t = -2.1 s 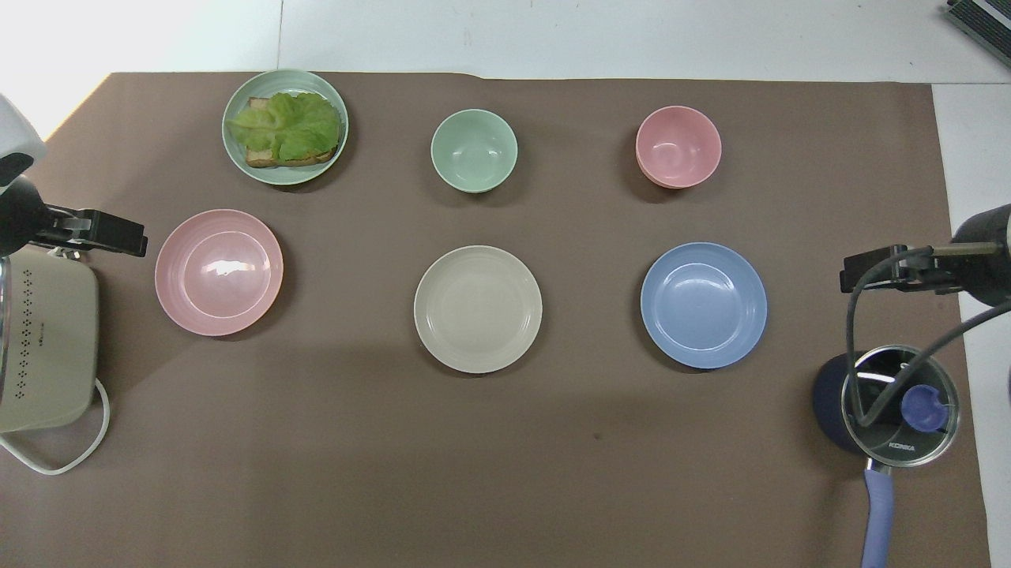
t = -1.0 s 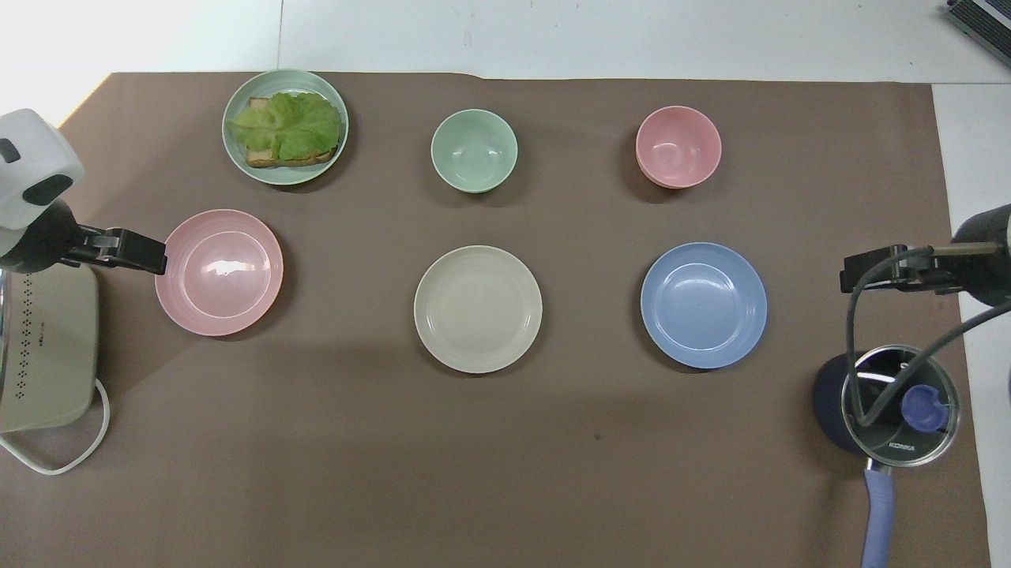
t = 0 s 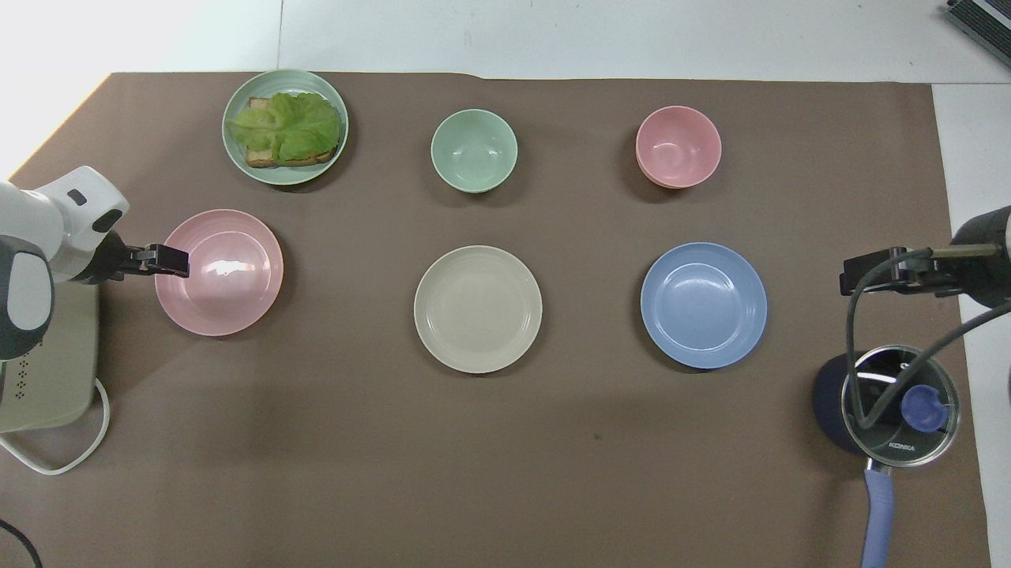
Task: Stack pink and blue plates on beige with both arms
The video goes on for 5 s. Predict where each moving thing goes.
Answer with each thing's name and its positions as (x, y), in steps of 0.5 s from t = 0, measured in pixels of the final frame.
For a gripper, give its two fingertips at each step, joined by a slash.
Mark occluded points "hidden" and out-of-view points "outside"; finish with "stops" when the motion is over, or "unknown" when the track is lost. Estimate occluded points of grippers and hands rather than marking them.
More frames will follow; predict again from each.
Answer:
pink plate: (220, 273) (220, 273) (220, 273) (226, 277) (231, 285) (242, 292) (324, 296) (435, 297) (468, 293) (477, 306) (477, 308)
robot's left gripper: (181, 267)/(120, 270) (194, 270)/(137, 277) (197, 280)/(141, 291) (194, 297)/(155, 305) (176, 299)/(168, 301) (162, 301)/(158, 302) (231, 300)/(228, 300) (378, 311)/(375, 312) (409, 306)/(406, 307) (430, 293)/(386, 306) (340, 237)/(278, 248)

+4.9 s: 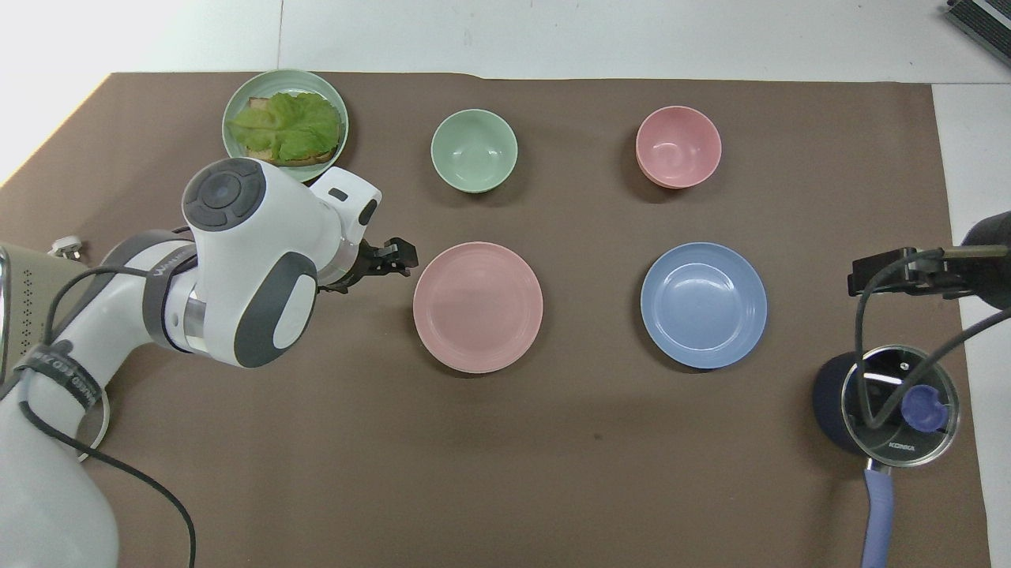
blue plate: (703, 305) (703, 305) (703, 305) (703, 305) (703, 305) (702, 305) (686, 293) (674, 283) (584, 273) (502, 289) (487, 305)
robot's left gripper: (357, 244)/(296, 257) (219, 223)/(146, 223) (200, 226)/(119, 225) (192, 225)/(111, 225) (178, 223)/(97, 225) stops
robot's right gripper: (938, 275)/(850, 271) (863, 255)/(792, 251) (829, 272)/(768, 269) (811, 291)/(754, 290) (794, 296)/(748, 296) (760, 299)/(747, 299) (745, 293)/(742, 293) (719, 270)/(716, 270) (624, 274)/(621, 274) (561, 293)/(558, 293) (552, 301)/(549, 301)

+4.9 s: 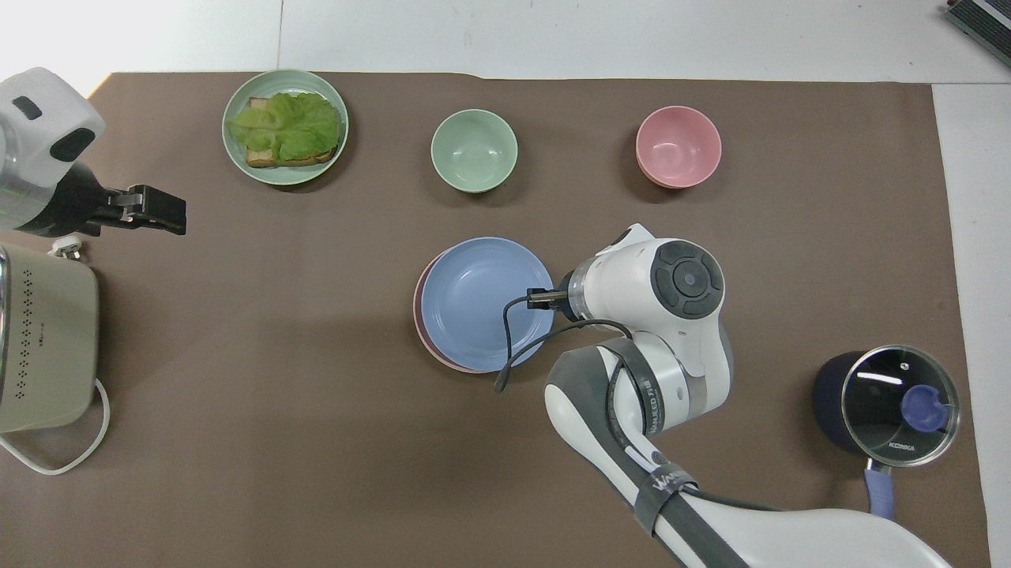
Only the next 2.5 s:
robot's right gripper: (552, 301)/(549, 301) (554, 301)/(546, 301) (575, 284)/(526, 284) (671, 233)/(610, 229) (835, 227)/(765, 216) (924, 244)/(839, 236)

